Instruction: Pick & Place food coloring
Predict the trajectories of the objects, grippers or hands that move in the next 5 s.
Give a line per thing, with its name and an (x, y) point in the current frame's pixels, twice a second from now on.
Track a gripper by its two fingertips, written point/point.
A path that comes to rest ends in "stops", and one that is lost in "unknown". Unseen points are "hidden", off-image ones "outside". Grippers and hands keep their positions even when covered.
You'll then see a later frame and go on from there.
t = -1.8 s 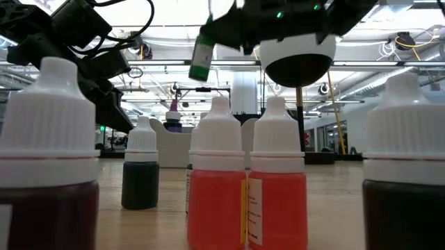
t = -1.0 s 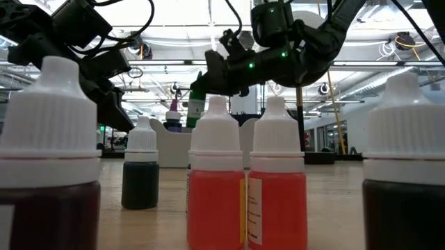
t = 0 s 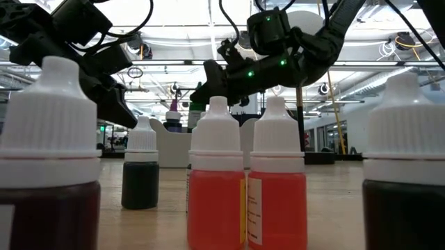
green food coloring bottle with green nozzle: (196, 112) (194, 120) (191, 127) (189, 134) stops
robot's right gripper: (191, 99)/(197, 101) (189, 116)/(195, 117) (186, 120)/(192, 121) (184, 130)/(189, 131) (182, 123)/(190, 125) (181, 117)/(191, 119) (196, 59)/(202, 63) (265, 17)/(264, 18) (309, 63)/(309, 63) (311, 79)/(311, 79) (315, 72)/(315, 72)

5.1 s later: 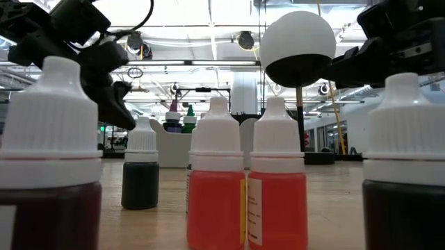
robot's left gripper: (136, 129)/(136, 129) (122, 73)/(121, 73) (113, 51)/(112, 50) (113, 51)/(112, 51) (112, 56)/(111, 56) (112, 56)/(111, 55) (111, 61)/(111, 61) (111, 63)/(110, 63) stops
robot's right gripper: (316, 72)/(315, 72) (316, 72)/(315, 72) (321, 60)/(321, 60) outside outside outside outside outside outside outside outside

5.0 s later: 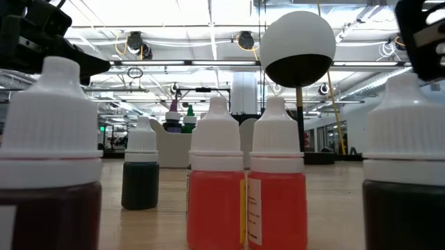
dark food coloring bottle with blue nozzle: hidden hidden hidden (375, 0) (253, 0) (208, 57) (203, 78) (197, 98) (193, 116) (192, 121) (190, 127)
robot's right gripper: outside outside outside outside outside (196, 36)/(198, 39) (184, 90)/(188, 90) (184, 101)/(188, 102) (183, 100)/(188, 102) (181, 113)/(186, 113) (180, 123)/(185, 123)

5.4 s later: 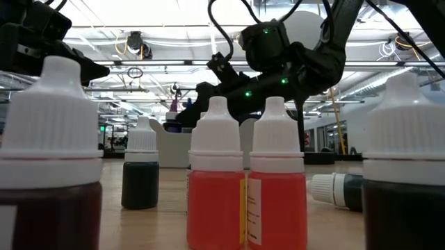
robot's right gripper: (177, 120)/(185, 120) (176, 105)/(187, 107) (176, 106)/(188, 108) (177, 108)/(188, 109) (176, 108)/(188, 109) (175, 89)/(186, 91) (194, 34)/(201, 42) outside outside outside outside

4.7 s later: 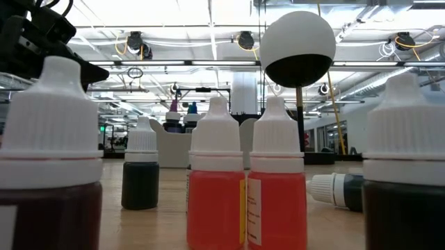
small dark dropper bottle with white cap: (349, 191) (349, 191) (349, 191) (349, 191) (350, 191) (365, 189) (361, 171) (326, 131) (291, 91) (233, 58) (215, 49)
robot's left gripper: (109, 75)/(108, 75) (109, 73)/(109, 73) (110, 70)/(109, 69) (110, 70)/(109, 70) (110, 67)/(110, 67) (110, 67)/(110, 67) (110, 67)/(110, 67) (111, 61)/(111, 60) (104, 60)/(102, 58) (144, 54)/(133, 40) (182, 50)/(177, 32)
robot's right gripper: outside outside outside/(341, 36) (345, 142)/(330, 147) (353, 160)/(336, 166) (344, 173)/(331, 173) (374, 204)/(356, 197) (346, 195)/(340, 191) (280, 103)/(280, 101) (216, 66)/(218, 64) (203, 53)/(205, 49)

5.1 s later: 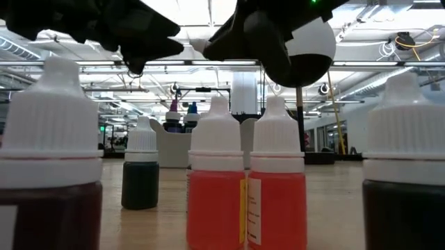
small dark dropper bottle with white cap: (213, 49) (214, 46) (204, 40) (195, 38) (192, 37) (191, 35) (191, 33) (190, 34) (181, 28) (169, 21) (168, 25)
robot's left gripper: (186, 45)/(180, 28) (196, 42)/(195, 25) (199, 47)/(198, 30) (201, 48)/(200, 31) (201, 42)/(201, 31) (201, 38)/(200, 31) (201, 32)/(200, 26) (199, 34)/(198, 28) (196, 31)/(194, 25) (177, 21)/(176, 16) (177, 38)/(177, 34)
robot's right gripper: (205, 56)/(207, 52) (205, 51)/(207, 46) (197, 43)/(198, 37) (192, 44)/(194, 39) (191, 42)/(193, 37) (191, 42)/(193, 37) (196, 37)/(200, 29) (215, 13)/(220, 3) (294, 14)/(293, 15) (334, 43)/(334, 43) (341, 57)/(341, 57)

